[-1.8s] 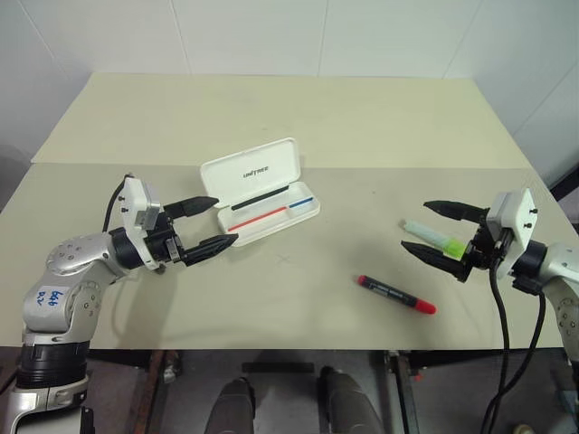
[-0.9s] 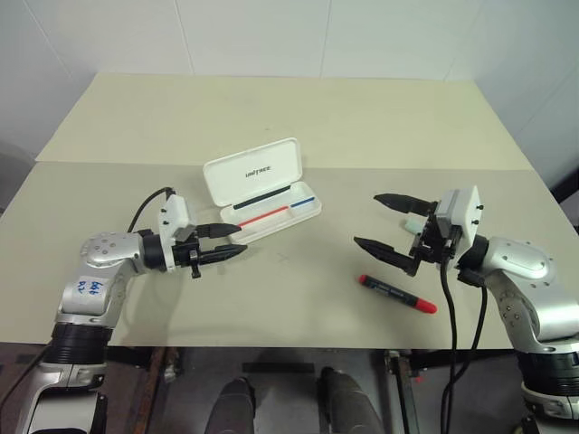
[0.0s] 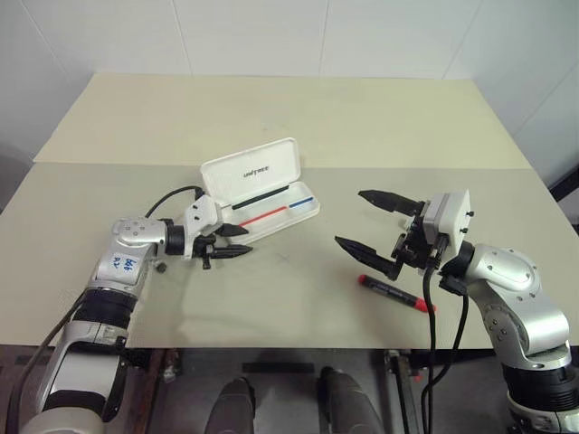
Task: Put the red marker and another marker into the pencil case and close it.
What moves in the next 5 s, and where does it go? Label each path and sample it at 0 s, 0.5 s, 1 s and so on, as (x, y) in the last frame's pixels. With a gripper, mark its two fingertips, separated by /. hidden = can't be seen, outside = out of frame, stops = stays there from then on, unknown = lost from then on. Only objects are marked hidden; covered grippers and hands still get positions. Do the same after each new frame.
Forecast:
white pencil case: (261, 192) (260, 190) (279, 203) (298, 230) (301, 236) (301, 236) (301, 236) (296, 235) stops
red and black marker: (396, 295) (396, 295) (396, 295) (396, 295) (396, 295) (396, 295) (396, 295) (392, 292) (397, 285) (417, 265) (328, 242)
left gripper: (249, 231)/(253, 249) (251, 235)/(255, 253) (255, 242)/(258, 250) (265, 269)/(267, 275) (270, 271)/(270, 290) (258, 243)/(259, 278) (238, 222)/(240, 269) (244, 222)/(242, 270) (239, 221)/(237, 268) (223, 220)/(225, 265) (215, 222)/(220, 266)
right gripper: (358, 193)/(335, 237) (359, 179)/(333, 225) (359, 172)/(333, 220) (360, 178)/(336, 225) (359, 181)/(336, 228) (361, 186)/(339, 231) (410, 250)/(386, 289) (415, 274)/(401, 307) (410, 276)/(402, 296) (424, 265)/(420, 275) (337, 238)/(334, 250)

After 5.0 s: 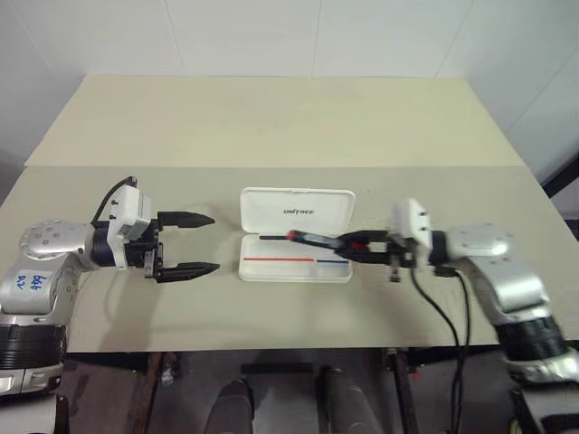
red and black marker: (328, 242) (300, 245) (299, 250) (297, 254) stops
green highlighter: (428, 235) (428, 235) hidden hidden (430, 235) (430, 235) (428, 238) (397, 234) (327, 253) (286, 265) (276, 269)
left gripper: (215, 222)/(220, 266) (221, 222)/(228, 267) (223, 220)/(230, 265) (227, 217)/(234, 263) (241, 210)/(248, 257) (256, 201)/(261, 250) (258, 200)/(262, 250) (236, 210)/(241, 259) (216, 224)/(222, 270) (215, 229)/(222, 275) (218, 228)/(223, 275)
right gripper: (337, 238)/(334, 250) (308, 239)/(306, 252) (300, 219)/(299, 252) (318, 201)/(314, 248) (405, 199)/(391, 235) (427, 216)/(413, 244) (432, 234)/(420, 249) (400, 227)/(393, 244) (330, 245)/(327, 266) (286, 255)/(283, 276) (275, 260)/(274, 279)

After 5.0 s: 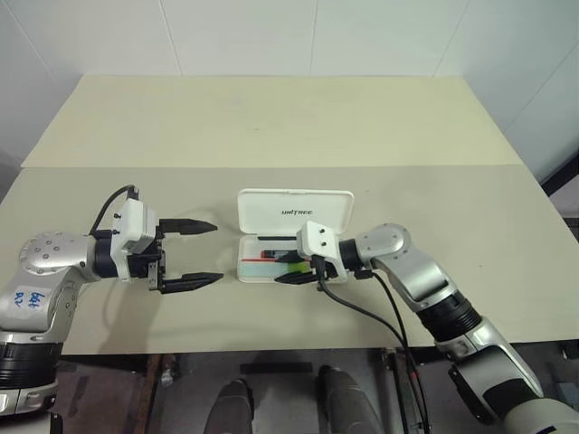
red and black marker: (296, 254) (295, 252) (295, 246) (295, 246) (297, 245) (299, 244) (299, 244) (304, 244) stops
small black and white eraser: hidden hidden hidden (150, 267) (152, 265) (153, 264) (153, 264) (154, 254) (211, 246) (269, 237) (314, 242)
left gripper: (218, 228)/(223, 275) (217, 227)/(224, 274) (217, 226)/(224, 272) (186, 228)/(216, 259) (149, 250)/(191, 255) (130, 262)/(174, 256) (138, 259)/(166, 257) (148, 255)/(160, 252) (209, 245)/(218, 248) (269, 236)/(276, 244) (313, 239)/(318, 250)
right gripper: (275, 260)/(274, 279) (271, 255)/(271, 278) (258, 236)/(262, 278) (303, 228)/(308, 282) (344, 213)/(344, 261) (365, 204)/(361, 249) (366, 196)/(360, 246) (367, 193)/(359, 241) (393, 202)/(379, 250) (418, 211)/(398, 258) (425, 220)/(403, 269)

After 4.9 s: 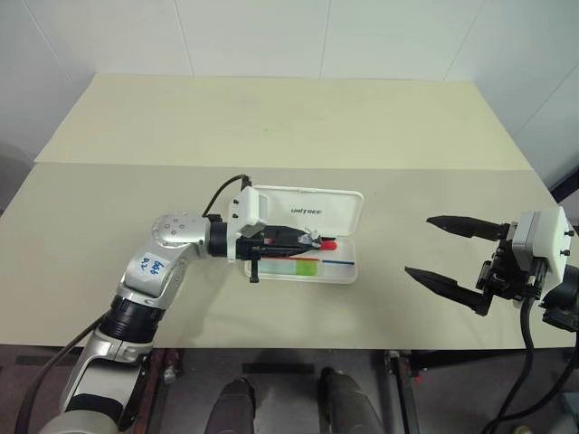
white pencil case: (304, 234) (304, 234) (304, 234) (304, 234) (304, 234) (304, 234) (304, 234) (304, 234) (304, 234) (303, 243) (303, 257)
small black and white eraser: (310, 240) (327, 253) (344, 267) (342, 270) stops
left gripper: (310, 236)/(315, 247) (326, 250)/(330, 260) (341, 263)/(345, 274) (346, 254)/(350, 281) (328, 232)/(333, 269) (278, 204)/(281, 225) (238, 181)/(240, 184) (237, 170)/(239, 174) (247, 174)/(249, 178) (266, 193)/(267, 197) (279, 231)/(280, 235)
right gripper: (426, 220)/(404, 269) (420, 221)/(397, 271) (413, 222)/(390, 273) (411, 217)/(386, 268) (407, 215)/(383, 265) (400, 211)/(380, 261) (397, 208)/(379, 258) stops

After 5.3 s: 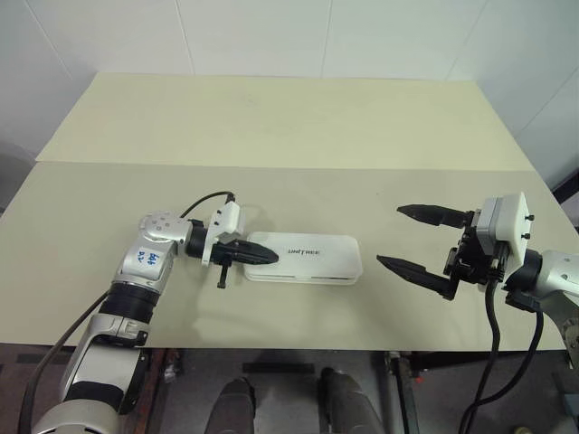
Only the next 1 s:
left gripper: (278, 256)/(278, 260) (293, 257)/(292, 262) (284, 221)/(284, 225)

